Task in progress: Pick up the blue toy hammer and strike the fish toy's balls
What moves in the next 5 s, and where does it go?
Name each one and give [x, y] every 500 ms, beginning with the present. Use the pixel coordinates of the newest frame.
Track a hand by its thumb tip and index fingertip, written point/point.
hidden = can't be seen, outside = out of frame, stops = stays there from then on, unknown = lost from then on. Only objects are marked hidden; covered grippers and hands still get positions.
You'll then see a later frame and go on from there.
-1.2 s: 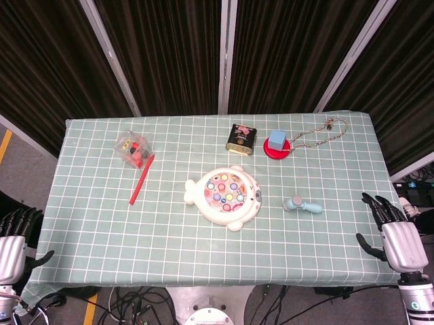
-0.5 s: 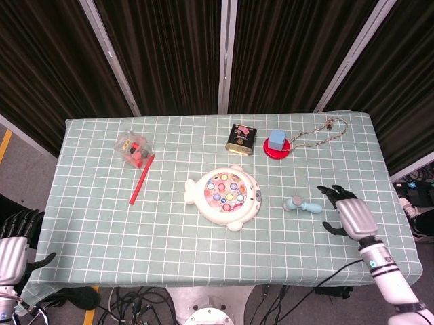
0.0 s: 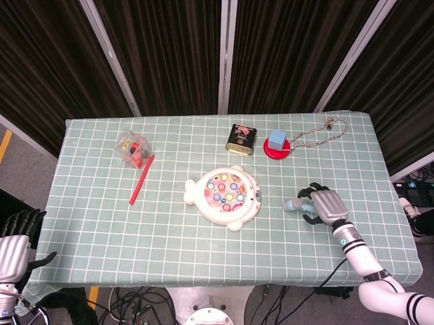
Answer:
blue toy hammer: [302, 205] [302, 204] [301, 204] [300, 203] [300, 197] [281, 190] [253, 185] [239, 187] [241, 182] [241, 186] [256, 186]
right robot hand: [304, 216]/[298, 196] [300, 213]/[296, 195] [299, 210]/[296, 196] [298, 208]/[295, 195] [297, 202]/[295, 190] [280, 195]/[276, 182] [252, 189]/[247, 176] [239, 189]/[232, 177] [243, 186]/[235, 173] [242, 189]/[234, 177] [256, 189]/[249, 176]

